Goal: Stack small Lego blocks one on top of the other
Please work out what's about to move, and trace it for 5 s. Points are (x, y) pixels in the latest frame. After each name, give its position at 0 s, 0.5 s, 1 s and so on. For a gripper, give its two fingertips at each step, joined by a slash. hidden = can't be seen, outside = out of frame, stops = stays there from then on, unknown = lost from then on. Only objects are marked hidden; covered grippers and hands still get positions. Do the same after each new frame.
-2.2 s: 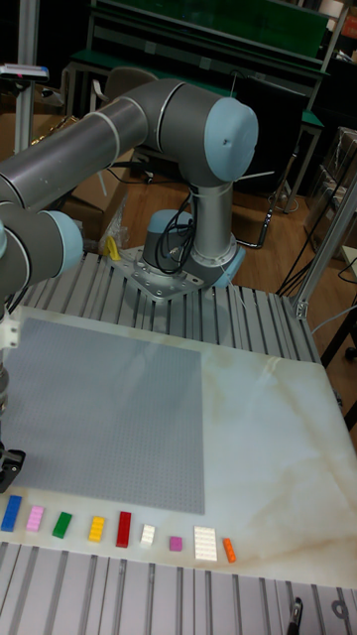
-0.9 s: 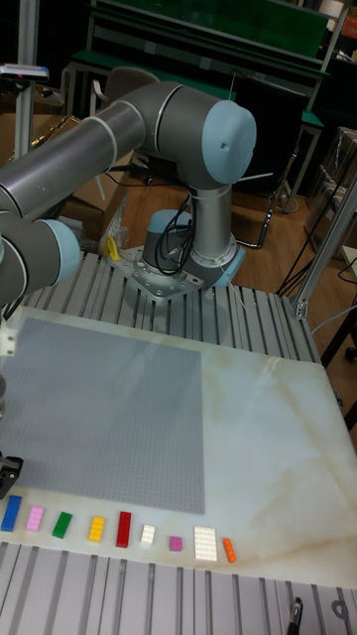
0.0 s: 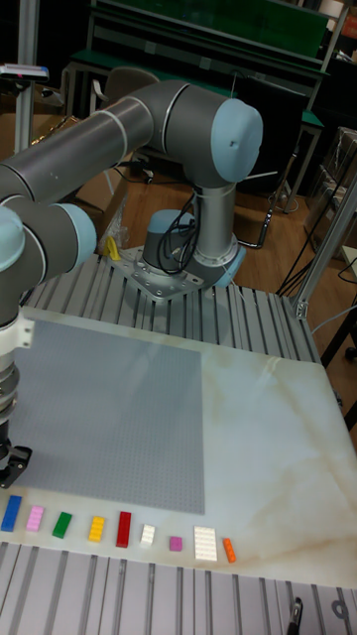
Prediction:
black Lego plate: hidden hidden hidden (43, 464) (56, 464) (62, 464) (63, 466) (62, 468) (62, 466) stops
black two-finger gripper: outside outside outside (29, 470)/(54, 475) (42, 470)/(67, 475) (48, 471)/(73, 475) (49, 473)/(74, 477) (48, 475)/(73, 479) (48, 473)/(73, 478) stops

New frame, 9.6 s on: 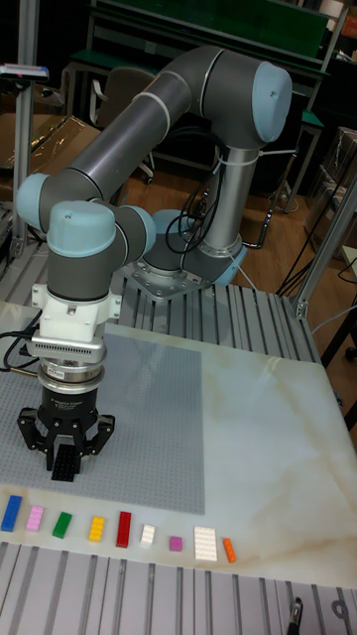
black two-finger gripper: (50, 469)/(77, 472) (51, 468)/(78, 471) (52, 466)/(79, 470) (52, 465)/(77, 468) (50, 462)/(64, 464) (49, 459)/(54, 460) (50, 456)/(55, 457) (55, 454)/(60, 455) (60, 451)/(65, 453) (68, 457)/(73, 458) (76, 462)/(81, 463)

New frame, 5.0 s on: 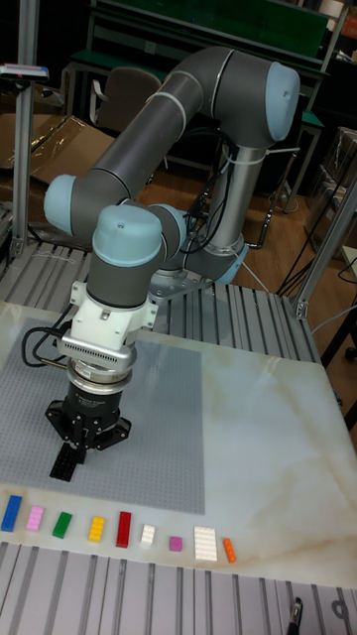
black two-finger gripper: (76, 462)/(81, 463) (78, 460)/(82, 461) (77, 458)/(81, 459) (73, 458)/(77, 459) (69, 458)/(73, 459) (65, 459)/(69, 461) (61, 463)/(65, 464) (62, 461)/(66, 462) (63, 459)/(67, 461) (63, 460)/(68, 461) (62, 463)/(66, 465)

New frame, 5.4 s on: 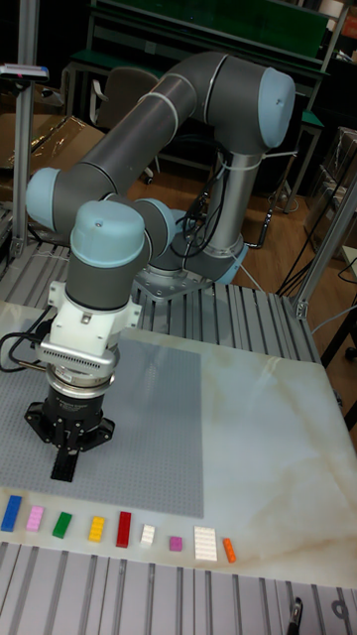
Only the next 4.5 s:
black two-finger gripper: (60, 466)/(65, 468) (58, 474)/(63, 475) (53, 476)/(58, 477) (46, 474)/(51, 475) (38, 473)/(44, 474) (16, 491)/(30, 494) (1, 509)/(20, 512) (0, 520)/(17, 524) stops

